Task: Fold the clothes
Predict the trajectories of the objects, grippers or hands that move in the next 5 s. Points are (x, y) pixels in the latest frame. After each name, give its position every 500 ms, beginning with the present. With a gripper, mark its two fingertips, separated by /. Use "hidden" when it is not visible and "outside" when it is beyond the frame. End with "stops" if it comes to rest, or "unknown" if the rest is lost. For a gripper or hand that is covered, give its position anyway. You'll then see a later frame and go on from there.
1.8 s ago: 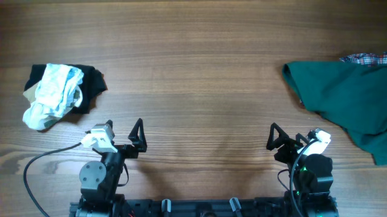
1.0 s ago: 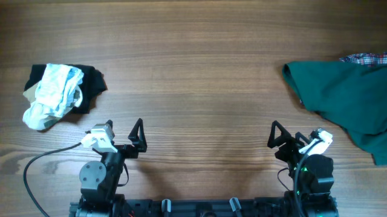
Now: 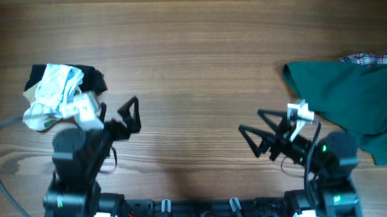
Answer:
green garment: (347, 98) (347, 98) (347, 98) (347, 98) (340, 104) (340, 107) (297, 108) (243, 109) (223, 113) (224, 116) (224, 116)
robot's left gripper: (105, 102)/(135, 97) (113, 98)/(142, 87) (113, 101)/(143, 90) (117, 101)/(145, 90) (117, 98)/(146, 87) (117, 98)/(146, 87) (117, 99)/(146, 88) (117, 98)/(146, 87) (117, 98)/(146, 87) (117, 97)/(146, 86) (124, 98)/(152, 89)
robot's right gripper: (241, 125)/(259, 110) (264, 78)/(295, 81) (291, 89)/(315, 100) (310, 94)/(311, 94) (277, 33)/(277, 32) (262, 84)/(287, 89) (296, 95)/(296, 95) (221, 50)/(222, 50) (231, 72)/(232, 72) (234, 82)/(261, 80) (228, 104)/(255, 99)

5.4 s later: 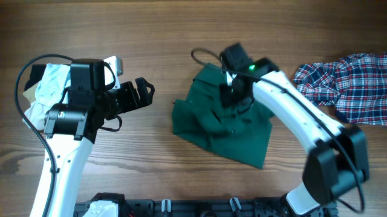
green garment: (224, 117) (256, 70) (289, 72) (250, 83) (235, 90) (234, 90) (222, 89) (202, 89) (198, 92) stops
robot's left gripper: (125, 97)/(152, 89) (125, 97)/(152, 88) (125, 97)/(152, 89) (127, 96)/(155, 88) (170, 108)/(193, 114) (179, 108)/(198, 123) (167, 90)/(169, 91) (119, 78)/(125, 78) (120, 79)/(128, 79) stops
robot's right gripper: (229, 96)/(229, 96) (250, 26)/(251, 26) (347, 34)/(347, 34) (231, 44)/(243, 47) (268, 52)/(291, 58) (275, 52)/(298, 58) (271, 53)/(296, 58) (236, 86)/(256, 87) (214, 88)/(229, 87) (214, 65)/(229, 64) (216, 62)/(217, 62)

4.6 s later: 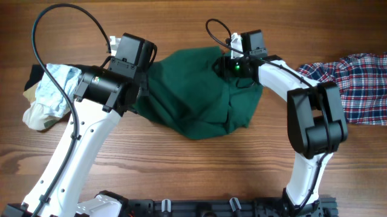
green garment: (198, 92) (198, 92) (190, 96) (186, 98) (186, 98) (189, 97) (194, 97) (215, 96) (245, 96) (263, 108) (257, 107)
robot's left gripper: (120, 79)/(130, 79) (120, 80)/(131, 79) (111, 79)/(139, 77) (114, 81)/(142, 79) (114, 81)/(142, 79) (114, 81)/(142, 79) (113, 79)/(145, 76) (113, 79)/(145, 76) (116, 79)/(146, 76) (119, 78)/(148, 75) (125, 74)/(154, 71)
robot's right gripper: (213, 67)/(227, 66) (235, 37)/(235, 37) (235, 59)/(249, 60) (205, 73)/(220, 73) (215, 64)/(228, 65) (217, 68)/(217, 68) (255, 48)/(255, 48) (275, 40)/(275, 40) (287, 30)/(288, 30) outside outside

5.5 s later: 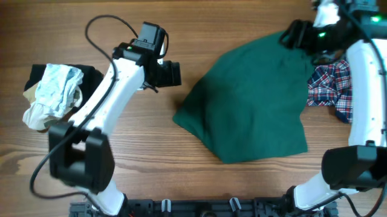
green garment: (252, 105) (237, 98) (222, 92) (211, 86) (209, 83) (209, 83) (197, 79) (182, 73) (167, 68) (171, 69) (173, 73)
robot's left gripper: (153, 84)/(179, 81) (200, 108)/(201, 108) (178, 49)/(180, 49) (160, 76)/(180, 77) (150, 50)/(165, 46) (164, 44)/(164, 44) (113, 6)/(113, 6) (111, 32)/(124, 25) (123, 46)/(136, 40) (120, 41)/(135, 35) (119, 41)/(136, 35)
robot's right gripper: (276, 43)/(299, 50) (273, 43)/(297, 52) (273, 45)/(297, 54) (272, 49)/(295, 58) (271, 50)/(295, 59) (271, 49)/(295, 58) (253, 65)/(274, 69) (217, 94)/(236, 92) (205, 100)/(220, 95) (234, 112)/(234, 112) (248, 143)/(252, 142)

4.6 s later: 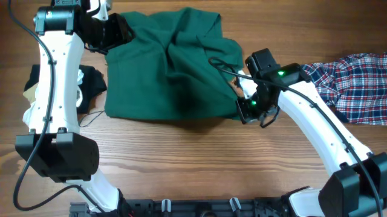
green garment: (172, 70) (174, 74) (175, 75) (175, 76) (175, 76) (176, 77) (180, 80) stops
robot's left gripper: (120, 41)/(135, 35) (119, 41)/(136, 35) (119, 45)/(136, 39) (118, 45)/(137, 39) (142, 64)/(158, 60) (121, 53)/(145, 49) (113, 48)/(139, 45) (96, 60)/(125, 60) (119, 56)/(145, 58) (134, 70)/(152, 69) (141, 100)/(157, 99)
robot's right gripper: (243, 119)/(243, 119) (236, 131)/(247, 130) (228, 115)/(230, 115) (235, 137)/(236, 137) (223, 109)/(238, 110) (230, 114)/(232, 114) (259, 139)/(260, 139) (240, 123)/(254, 124) (225, 80)/(240, 82) (226, 40)/(237, 44) (213, 47)/(229, 50)

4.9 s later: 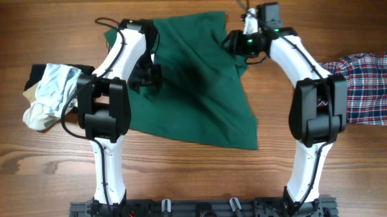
green garment: (181, 80) (184, 82) (187, 84) (189, 84) (189, 84) (190, 84) (193, 85) stops
robot's left gripper: (141, 93)/(157, 92) (142, 110)/(158, 109) (143, 110)/(158, 109) (144, 110)/(157, 108) (126, 61)/(144, 57) (133, 68)/(145, 66) (129, 71)/(140, 68) (113, 73)/(121, 71) (117, 109)/(137, 104) (136, 136)/(154, 127) (145, 136)/(145, 135)
robot's right gripper: (220, 45)/(232, 49) (228, 52)/(233, 52) (245, 57)/(256, 57) (224, 58)/(235, 57) (229, 55)/(245, 52) (230, 62)/(232, 62) (253, 65)/(261, 66) (265, 57)/(282, 58) (262, 113)/(285, 121) (246, 141)/(266, 154) (247, 137)/(255, 143)

